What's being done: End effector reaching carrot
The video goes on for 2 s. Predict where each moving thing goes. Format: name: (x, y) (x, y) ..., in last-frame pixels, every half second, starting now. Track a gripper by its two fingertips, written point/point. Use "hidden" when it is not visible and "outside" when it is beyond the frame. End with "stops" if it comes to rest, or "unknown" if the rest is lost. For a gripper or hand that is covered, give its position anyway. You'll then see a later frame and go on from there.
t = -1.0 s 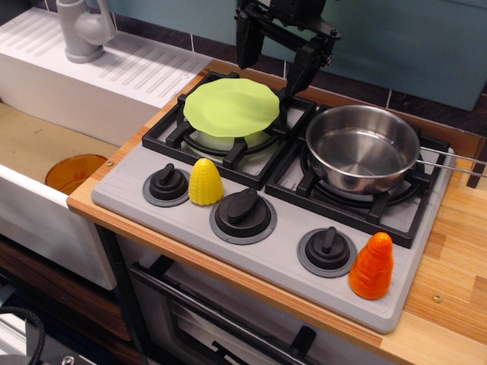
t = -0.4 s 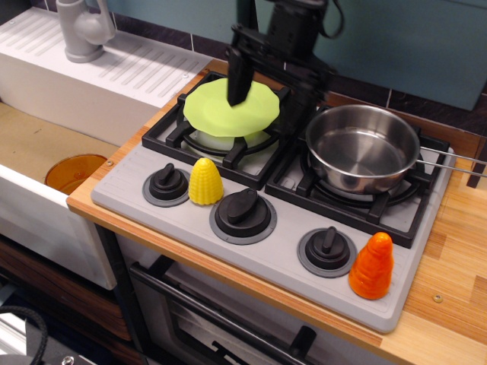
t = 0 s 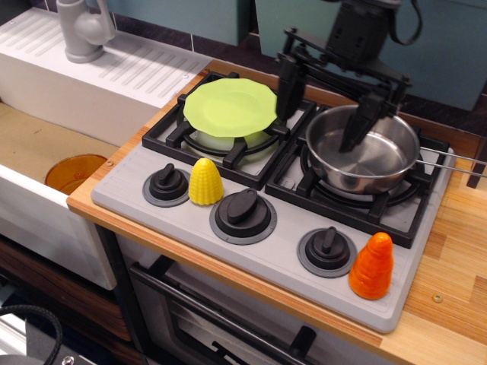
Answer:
black robot gripper: (282, 121)/(344, 152) (313, 153)/(387, 185) (327, 200)/(409, 227) (335, 233)/(413, 263) (336, 247)/(411, 277)

